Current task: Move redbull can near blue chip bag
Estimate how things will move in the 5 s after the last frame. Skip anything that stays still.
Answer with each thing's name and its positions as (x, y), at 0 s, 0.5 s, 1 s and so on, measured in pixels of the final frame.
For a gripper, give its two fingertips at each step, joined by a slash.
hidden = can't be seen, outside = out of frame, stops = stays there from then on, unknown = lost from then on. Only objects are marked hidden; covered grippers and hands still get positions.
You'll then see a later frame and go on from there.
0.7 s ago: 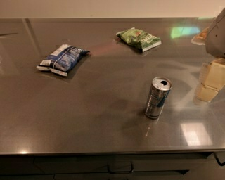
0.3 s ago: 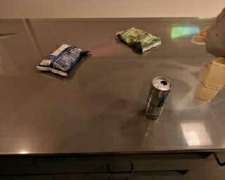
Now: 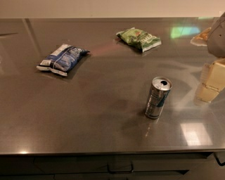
silver and blue Red Bull can: (158, 98) (158, 98) (158, 98) (158, 98) (158, 98) (158, 98) (154, 95) (147, 87) (137, 73) (125, 62) (109, 56)
robot gripper: (191, 42)/(199, 103) (184, 50)/(196, 106) (176, 56)/(190, 110) (169, 61)/(183, 114) (161, 69)/(173, 113) (154, 78)/(162, 109) (149, 78)/(153, 101) (143, 70)/(145, 89) (133, 56)/(133, 73) (121, 46)/(120, 61) (106, 40)/(103, 54)

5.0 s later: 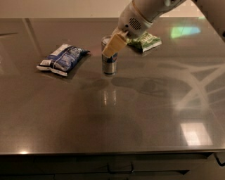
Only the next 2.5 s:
silver and blue Red Bull can: (109, 56) (100, 54) (91, 53) (84, 52) (83, 53) (82, 54)
robot gripper: (106, 40)/(103, 54) (97, 39)/(94, 52) (88, 37)/(85, 50) (80, 37)/(77, 49) (78, 38)/(75, 51) (77, 39)/(74, 52)

